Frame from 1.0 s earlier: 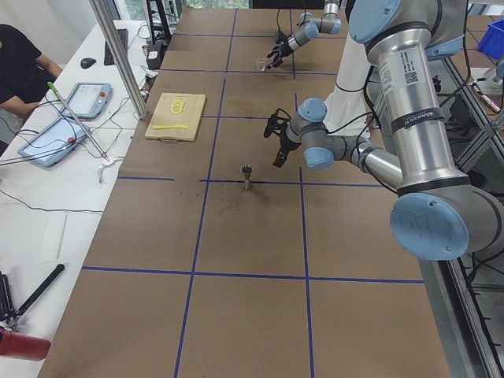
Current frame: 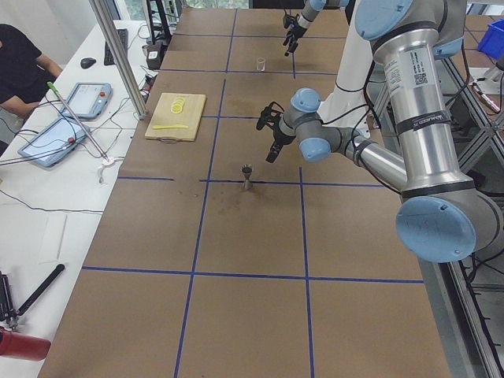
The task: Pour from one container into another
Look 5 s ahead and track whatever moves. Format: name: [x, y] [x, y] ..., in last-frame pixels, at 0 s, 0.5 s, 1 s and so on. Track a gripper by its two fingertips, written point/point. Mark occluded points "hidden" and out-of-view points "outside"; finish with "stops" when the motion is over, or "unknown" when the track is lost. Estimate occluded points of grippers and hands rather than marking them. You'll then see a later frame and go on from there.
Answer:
robot's left gripper: [268, 160]/[277, 143] [252, 153]/[262, 138] [233, 146]/[245, 132] [219, 150]/[234, 138] [199, 171]/[217, 158] [181, 214]/[201, 197] [191, 256]/[208, 234] [202, 270]/[217, 246] [209, 275]/[222, 249] [210, 276]/[217, 248] [208, 275]/[214, 247]
robot's right gripper: [285, 57]/[283, 48] [279, 51]/[278, 40] [275, 43]/[272, 33] [269, 32]/[265, 24] [264, 21]/[259, 13] [262, 12]/[258, 7] [261, 9]/[258, 4] [260, 9]/[258, 4] [253, 9]/[253, 5] stops

